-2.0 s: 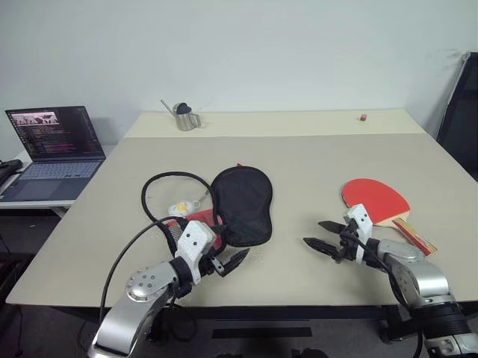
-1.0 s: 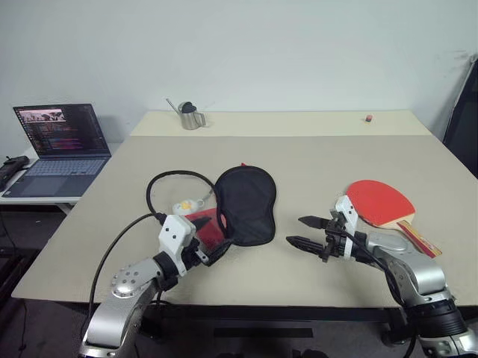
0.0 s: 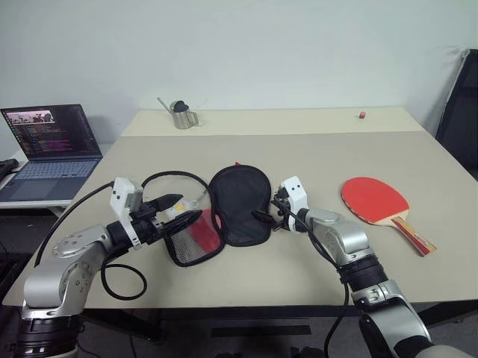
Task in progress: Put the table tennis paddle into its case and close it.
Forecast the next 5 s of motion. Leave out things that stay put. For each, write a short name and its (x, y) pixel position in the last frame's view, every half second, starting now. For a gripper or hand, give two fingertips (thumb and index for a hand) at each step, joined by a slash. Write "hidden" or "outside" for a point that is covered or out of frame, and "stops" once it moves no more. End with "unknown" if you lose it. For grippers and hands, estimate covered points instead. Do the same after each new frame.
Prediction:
red and black paddle case: (211, 212) (209, 211) (208, 209) (222, 203) (246, 197) (270, 190) stops
white duck zipper charm: (184, 208) (180, 209) (177, 209) (186, 203) (210, 189) (234, 175) stops
left gripper: (183, 195)/(202, 211) (185, 194)/(203, 210) (187, 193)/(204, 209) (198, 190)/(214, 208) (214, 189)/(228, 209) (230, 187)/(241, 210) (232, 187)/(244, 209) (238, 188)/(249, 212) (255, 193)/(264, 220) (263, 196)/(271, 225) (262, 196)/(270, 226)
right gripper: (269, 201)/(251, 213) (262, 199)/(250, 208) (255, 196)/(249, 203) (265, 191)/(262, 195) (288, 191)/(284, 194) (311, 190)/(307, 192) (325, 181)/(314, 186) (353, 180)/(331, 186) (393, 204)/(368, 210) (412, 221)/(389, 228) (405, 218)/(390, 224)

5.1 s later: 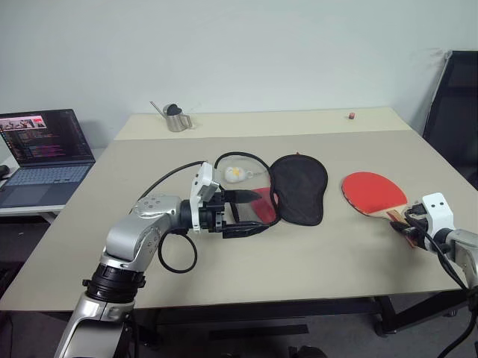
red table tennis paddle: (379, 201) (382, 164) (317, 168) (300, 172) (297, 178) (294, 179) (294, 179) (294, 179) (295, 180) stops
left gripper: (262, 196)/(270, 226) (254, 197)/(263, 226) (239, 196)/(250, 225) (236, 196)/(247, 224) (235, 195)/(247, 223) (235, 195)/(247, 223) (235, 195)/(247, 222) (235, 195)/(247, 222) (235, 195)/(247, 222) (225, 189)/(240, 213) (212, 184)/(230, 205)
right gripper: (403, 218)/(390, 223) (396, 186)/(384, 189) (328, 191)/(318, 193) (307, 192)/(298, 194) (301, 196)/(291, 197) (299, 195)/(285, 197) (302, 193)/(282, 197) (306, 192)/(280, 195) (307, 192)/(281, 195) (305, 189)/(280, 196) (307, 183)/(285, 197)

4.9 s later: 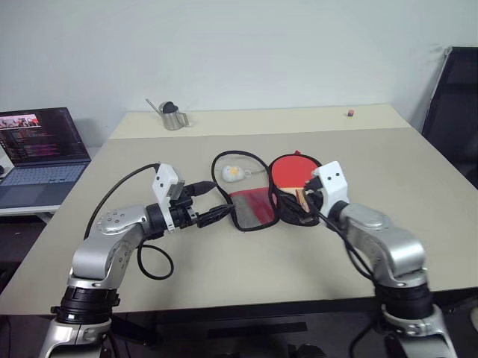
red table tennis paddle: (297, 180) (302, 180) (302, 180) (302, 180) (302, 180) (302, 180) (301, 180) (297, 180) (289, 179) (286, 178) (280, 186)
red and black paddle case: (269, 190) (274, 189) (274, 189) (276, 187) (303, 182) (304, 186) (301, 186) (296, 185) (290, 185) (287, 184) (281, 192)
left gripper: (217, 183)/(235, 206) (198, 187)/(217, 204) (201, 190)/(220, 204) (227, 188)/(243, 204) (286, 168)/(301, 189) (274, 170)/(288, 192) (236, 169)/(250, 189) (232, 170)/(247, 190) (230, 173)/(245, 194) (223, 181)/(237, 201) (219, 203)/(231, 226)
right gripper: (303, 186)/(280, 197) (316, 173)/(299, 196) (327, 176)/(311, 200) (336, 174)/(318, 196) (364, 173)/(342, 194) (362, 176)/(339, 189) (341, 187)/(319, 189) (321, 197)/(305, 192) (308, 199)/(297, 193) (301, 198)/(295, 194) (292, 208)/(288, 204)

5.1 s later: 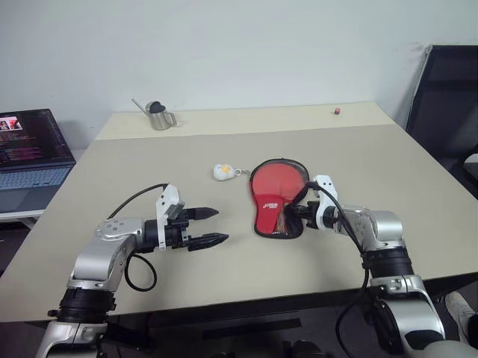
red table tennis paddle: (278, 190) (262, 214) (257, 227) (260, 231) (262, 233) stops
red and black paddle case: (279, 196) (263, 223) (257, 239) (261, 243) (264, 244) stops
white duck zipper charm: (224, 172) (224, 174) (226, 181) (231, 184) (233, 185) (235, 186) (235, 186) (235, 186) (233, 185) (233, 185) (237, 184)
left gripper: (219, 212)/(229, 236) (215, 229)/(223, 257) (217, 237)/(223, 266) (218, 238)/(225, 266) (220, 239)/(226, 268) (221, 237)/(227, 265) (215, 218)/(227, 240) (205, 184)/(225, 197) (225, 174)/(243, 185) (227, 185)/(242, 195) (233, 186)/(241, 192)
right gripper: (289, 213)/(285, 209) (274, 238)/(270, 234) (270, 254)/(266, 251) (284, 255)/(276, 255) (300, 252)/(286, 259) (305, 240)/(287, 253) (276, 203)/(257, 223) (266, 210)/(247, 231) (263, 211)/(244, 231) (266, 213)/(245, 232) (270, 220)/(250, 239)

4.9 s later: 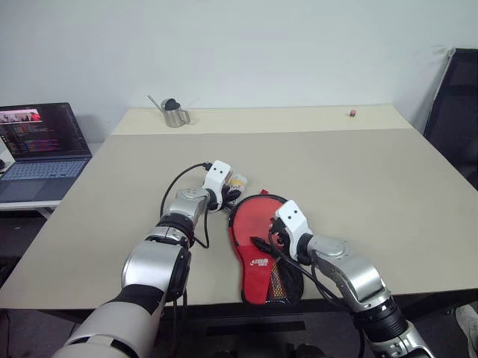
white duck zipper charm: (237, 184) (239, 184) (257, 177) (273, 180) hidden hidden hidden hidden hidden (303, 190) (303, 190)
white handheld controller: hidden hidden hidden (1, 157) (29, 147) (37, 175) (4, 159) hidden hidden hidden hidden
left gripper: (232, 186)/(241, 192) (234, 186)/(241, 191) (250, 179)/(256, 183) (267, 181)/(272, 185) (286, 183)/(291, 187) (304, 192)/(307, 197) (296, 186)/(300, 199) (272, 191)/(280, 208) (249, 197)/(260, 217) (242, 205)/(255, 229) (251, 210)/(263, 236)
right gripper: (270, 219)/(250, 238) (269, 225)/(248, 245) (268, 225)/(247, 245) (267, 234)/(246, 252) (264, 242)/(243, 258) (263, 244)/(242, 261) (260, 244)/(239, 261) (269, 235)/(249, 253) (279, 226)/(260, 245) (292, 214)/(273, 233) (297, 197)/(280, 211)
human hand: outside outside outside outside (29, 135)/(53, 144) (42, 164)/(71, 166) (1, 152)/(35, 149) outside outside outside outside

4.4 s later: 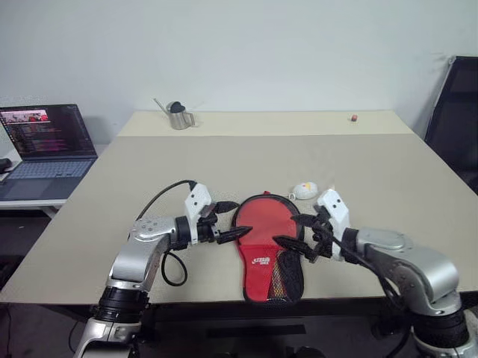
red table tennis paddle: (264, 235) (264, 235) (264, 235) (264, 235) (264, 235) (264, 235) (264, 236) (266, 240) (270, 241) (278, 242) (287, 245)
red and black paddle case: (267, 247) (267, 247) (267, 247) (267, 247) (266, 247) (266, 247) (266, 248) (268, 251) (273, 252) (281, 252) (289, 256)
white duck zipper charm: (303, 190) (303, 190) (303, 190) (302, 190) (301, 191) (300, 191) (302, 194) (307, 200) (325, 215) (344, 248) (351, 286)
left gripper: (240, 204)/(253, 227) (249, 209)/(261, 234) (258, 214)/(269, 241) (261, 217)/(271, 244) (260, 217)/(270, 245) (259, 217)/(270, 245) (263, 218)/(272, 247) (270, 221)/(277, 249) (276, 223)/(283, 251) (285, 224)/(292, 253) (295, 226)/(300, 255)
right gripper: (291, 217)/(272, 237) (296, 201)/(278, 215) (301, 184)/(285, 194) (304, 179)/(288, 188) (301, 183)/(289, 196) (298, 187)/(291, 198) (301, 191)/(297, 198) (310, 198)/(306, 204) (331, 213)/(327, 220) (353, 244)/(348, 253) (361, 278)/(354, 290)

